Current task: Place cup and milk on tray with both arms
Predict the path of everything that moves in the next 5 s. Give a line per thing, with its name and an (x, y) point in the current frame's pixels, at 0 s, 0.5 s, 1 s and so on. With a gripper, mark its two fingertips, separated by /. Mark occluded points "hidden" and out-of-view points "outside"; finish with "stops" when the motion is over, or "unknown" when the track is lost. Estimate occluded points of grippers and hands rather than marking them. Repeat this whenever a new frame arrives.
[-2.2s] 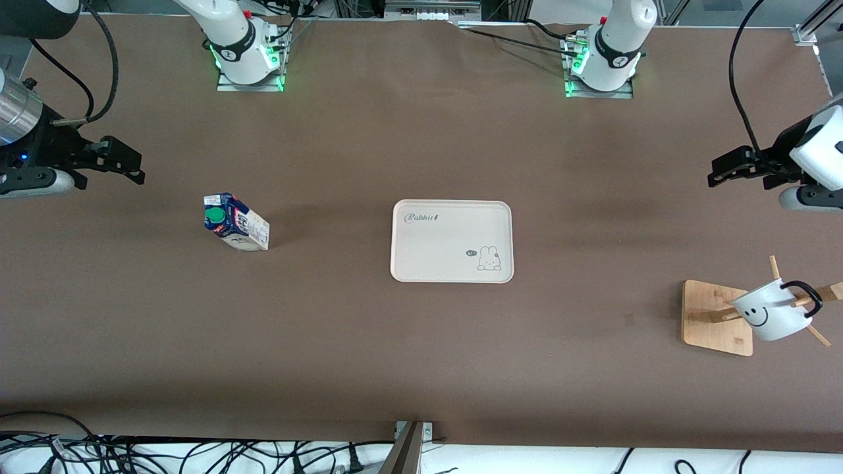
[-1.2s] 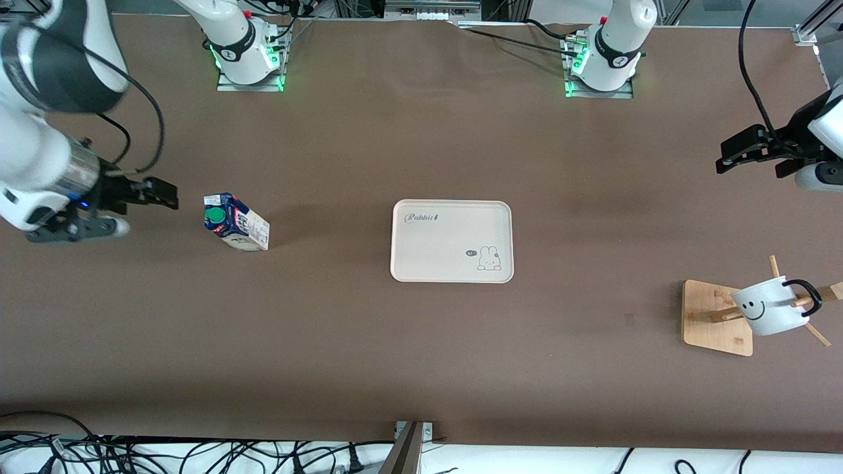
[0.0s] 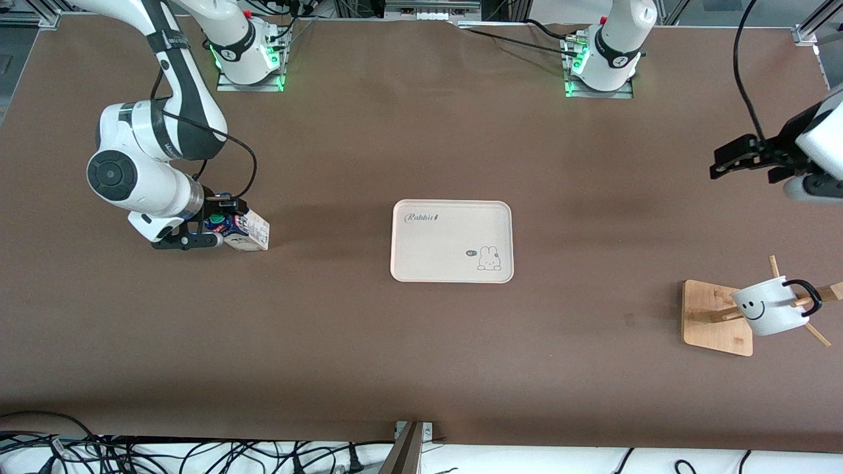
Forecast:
blue and white milk carton: (237, 222) (257, 226) (342, 223) (402, 220) (420, 221) stops
robot's left gripper: (711, 176)/(764, 180) (671, 207)/(720, 212) (669, 248)/(718, 252) (696, 265)/(744, 267) (692, 261)/(739, 264) (686, 256)/(732, 259) (695, 256)/(742, 258) (711, 275)/(760, 275) (722, 263)/(772, 261) (731, 260)/(774, 253) (727, 267)/(765, 257)
robot's right gripper: (209, 213)/(239, 211) (225, 217)/(241, 216) (334, 205)/(351, 205) (413, 205)/(430, 205) (408, 210)/(431, 211) (390, 213)/(432, 215) (270, 218)/(317, 224) (156, 189)/(205, 191) (123, 169)/(172, 171) (111, 171)/(162, 173) (106, 171)/(158, 173)

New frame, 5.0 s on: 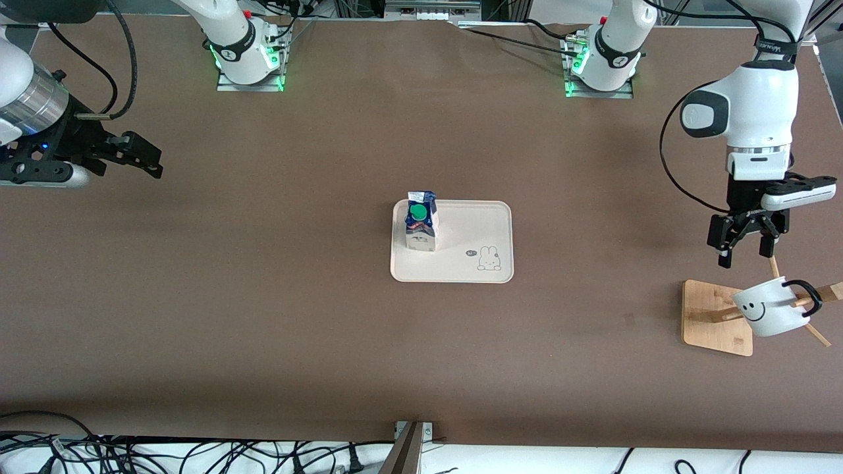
white smiley mug: (774, 308) (774, 308) (774, 308) (774, 309) (776, 310) (777, 311) (778, 314) (777, 318) (764, 320) (710, 313) (648, 297)
robot's left gripper: (726, 268)/(764, 258) (712, 288)/(749, 278) (713, 305)/(752, 296) (721, 312)/(761, 302) (733, 312)/(772, 301) (740, 311)/(778, 300) (749, 315)/(771, 308) (754, 313)/(758, 312) (731, 315)/(734, 315) (675, 301)/(679, 301) (631, 284)/(634, 284)

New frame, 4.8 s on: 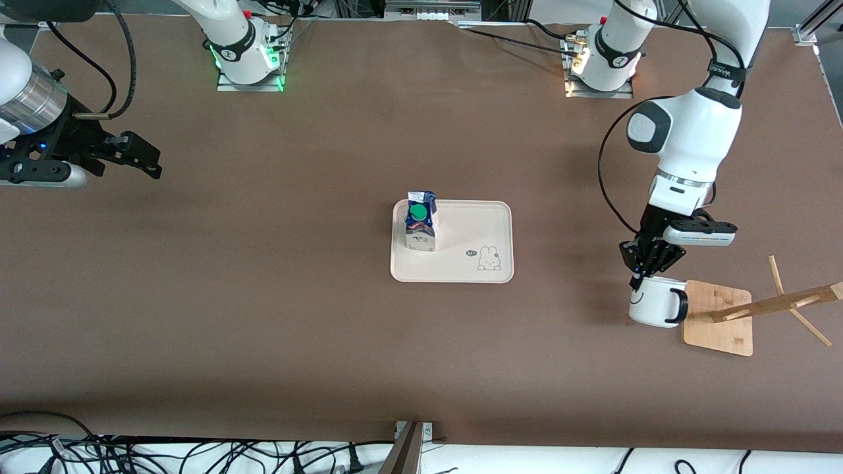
white smiley mug: (656, 302) (632, 288) (603, 264) (564, 241) (529, 233) hidden hidden hidden hidden hidden hidden
robot's left gripper: (635, 289)/(638, 289) (612, 274)/(615, 275) (595, 242)/(598, 243) (552, 216)/(555, 217) (519, 212)/(522, 214) (497, 210)/(500, 211) (480, 210)/(483, 211) (479, 215)/(482, 216) (475, 221)/(478, 222) (472, 222)/(480, 225) (461, 225)/(492, 234)

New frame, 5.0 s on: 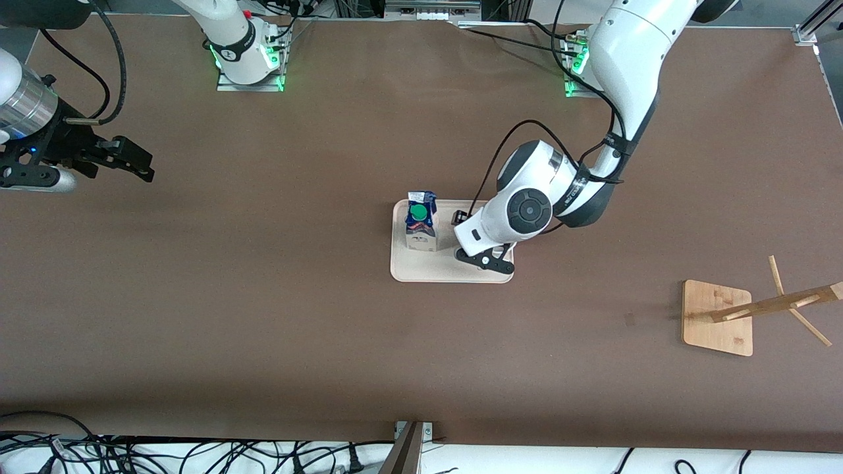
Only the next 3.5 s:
robot's left gripper: (461, 225)/(491, 233) (499, 243)/(539, 251) (600, 244)/(645, 249) (700, 227)/(748, 226) (706, 198)/(755, 200) (725, 196)/(777, 202) (721, 193)/(772, 199) (716, 190)/(767, 195)

